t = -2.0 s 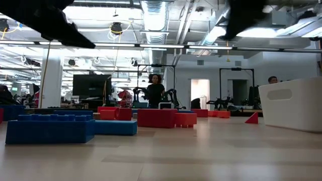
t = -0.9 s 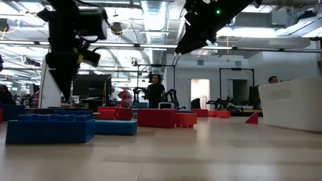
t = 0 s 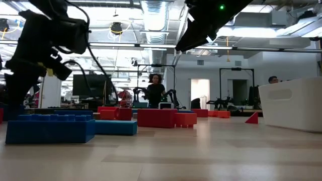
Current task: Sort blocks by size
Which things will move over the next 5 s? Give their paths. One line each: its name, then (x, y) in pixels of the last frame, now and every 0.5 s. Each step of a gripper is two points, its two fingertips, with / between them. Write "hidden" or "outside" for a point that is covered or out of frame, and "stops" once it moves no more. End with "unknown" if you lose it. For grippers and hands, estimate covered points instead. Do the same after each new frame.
dark blue block: (12, 113) (12, 113) (36, 98) (129, 30) (140, 27) (151, 25) (191, 33) (239, 44) (317, 63) hidden hidden
robot's left gripper: (8, 104)/(6, 108) (9, 116)/(7, 118) (51, 99)/(51, 99) (135, 26)/(136, 23) (152, 18)/(152, 15) (160, 23)/(160, 20) (160, 31)/(160, 28) (127, 48)/(123, 41) (118, 57)/(115, 51) (109, 69)/(103, 65) (105, 72)/(98, 67)
robot's right gripper: (175, 49)/(180, 51) (175, 50)/(180, 51) (187, 43)/(192, 44) (178, 45)/(184, 48) (152, 48)/(158, 51) (145, 41)/(150, 43) (147, 43)/(149, 44) (240, 57)/(240, 60) (319, 72)/(319, 74) (275, 54)/(275, 59) (199, 93)/(197, 90)

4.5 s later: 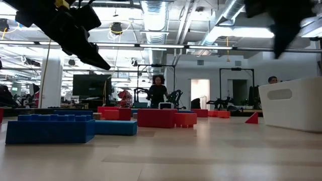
orange studded brick: (186, 120) (186, 120) (186, 120) (186, 120) (223, 73) hidden hidden hidden hidden hidden hidden
red rectangular block: (156, 118) (156, 118) (156, 118) (156, 118) (156, 118) (156, 118) (156, 118) (156, 118) (156, 118) (168, 105) (213, 74)
robot's left gripper: (109, 69)/(103, 65) (105, 72)/(98, 67) (100, 75)/(93, 72) (100, 76)/(93, 73) (102, 70)/(96, 66) (102, 66)/(96, 62) (104, 61)/(96, 55) (107, 58)/(100, 52) (100, 61)/(93, 57) stops
robot's right gripper: (275, 54)/(275, 59) (199, 93)/(197, 90) (192, 118)/(178, 109) (193, 130)/(184, 124) (228, 81)/(222, 81) outside outside (207, 61)/(212, 71) (155, 102)/(161, 102) (155, 128)/(159, 123) (218, 65)/(217, 67)

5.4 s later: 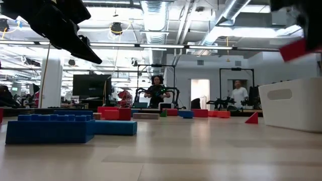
red rectangular block: (108, 112) (108, 112) (108, 111) (108, 110) (120, 92) (145, 46) (154, 11) (163, 5) (178, 3) (236, 17) hidden
robot's left gripper: (100, 63)/(94, 59) (111, 83)/(108, 83) (114, 100)/(113, 104) (107, 117)/(106, 119) (115, 95)/(115, 95) (152, 50)/(151, 48) (161, 14)/(159, 10) outside (178, 6)/(178, 2) (148, 49)/(144, 43) (131, 80)/(127, 79)
robot's right gripper: (307, 51)/(305, 54) (277, 41)/(279, 52) (206, 61)/(212, 62) (201, 67)/(205, 67) (211, 62)/(215, 62) (167, 15)/(173, 25) outside outside outside (218, 8)/(218, 13) (302, 48)/(303, 55)

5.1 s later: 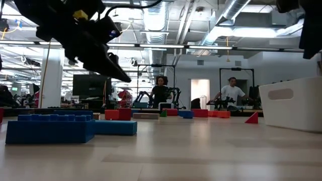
blue studded brick: (73, 117) (73, 117) (73, 117) (73, 117) (100, 85) (133, 45) (153, 32) (164, 37) (175, 43) (255, 42) (303, 42)
robot's left gripper: (129, 83)/(123, 82) (109, 97)/(94, 96) (87, 109)/(80, 111) (79, 120)/(71, 122) (104, 102)/(99, 102) (152, 46)/(149, 42) (153, 31)/(149, 25) (153, 28)/(150, 22) (144, 44)/(140, 36) (132, 52)/(130, 47) (131, 56)/(129, 51)
robot's right gripper: (301, 49)/(305, 58) (227, 52)/(235, 58) (217, 59)/(223, 64) (214, 57)/(221, 63) (219, 45)/(223, 52) (166, 4)/(173, 15) (135, 2)/(147, 14) (137, 8)/(142, 14) (163, 32)/(167, 36) (272, 41)/(274, 45) (283, 44)/(287, 49)

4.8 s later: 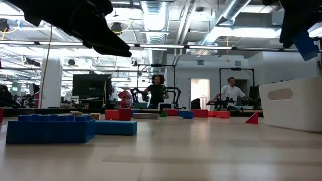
red arch block: (124, 114) (124, 114) (124, 114) (129, 108) (141, 94) (152, 79) (159, 53) (164, 25) (164, 20) (164, 23) (200, 40)
robot's left gripper: (131, 56)/(129, 51) (120, 59)/(118, 57) (114, 89)/(114, 90) (123, 109)/(124, 111) (125, 112)/(125, 113) (146, 84)/(146, 84) (169, 48)/(169, 47) (163, 32)/(163, 31) (163, 27)/(163, 25) (163, 29)/(163, 28) (155, 38)/(156, 28)
robot's right gripper: (282, 43)/(285, 48) (273, 36)/(277, 45) (200, 40)/(205, 44) (189, 56)/(193, 57) (191, 53)/(194, 55) (197, 59)/(200, 59) (186, 46)/(189, 40) (168, 28)/(175, 17) (163, 25)/(173, 11) (160, 29)/(166, 22) (175, 32)/(178, 27)

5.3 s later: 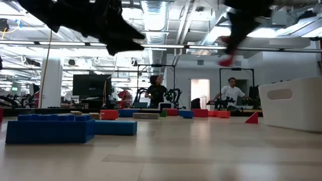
red arch block: (227, 52) (283, 74) (283, 95) (288, 96) stops
blue studded brick: (129, 113) (129, 113) (129, 113) (129, 113) (129, 113) (135, 109) (141, 105) (160, 77) (166, 63) (168, 52) (170, 48)
robot's left gripper: (144, 49)/(145, 40) (136, 65)/(136, 58) (118, 88)/(119, 88) (120, 92)/(124, 91) (126, 108)/(131, 110) (126, 114)/(128, 116) (140, 107)/(141, 108) (163, 82)/(162, 79) (168, 69)/(166, 63) (172, 61)/(170, 54) (175, 56)/(172, 47)
robot's right gripper: (224, 52)/(228, 51) (296, 69)/(297, 64) (258, 58)/(262, 53) (194, 69)/(198, 68) (181, 75)/(185, 74) (183, 74)/(187, 74) (205, 59)/(208, 56) (189, 65)/(187, 56) (180, 55)/(174, 41) (175, 52)/(169, 38) (173, 49)/(170, 42)

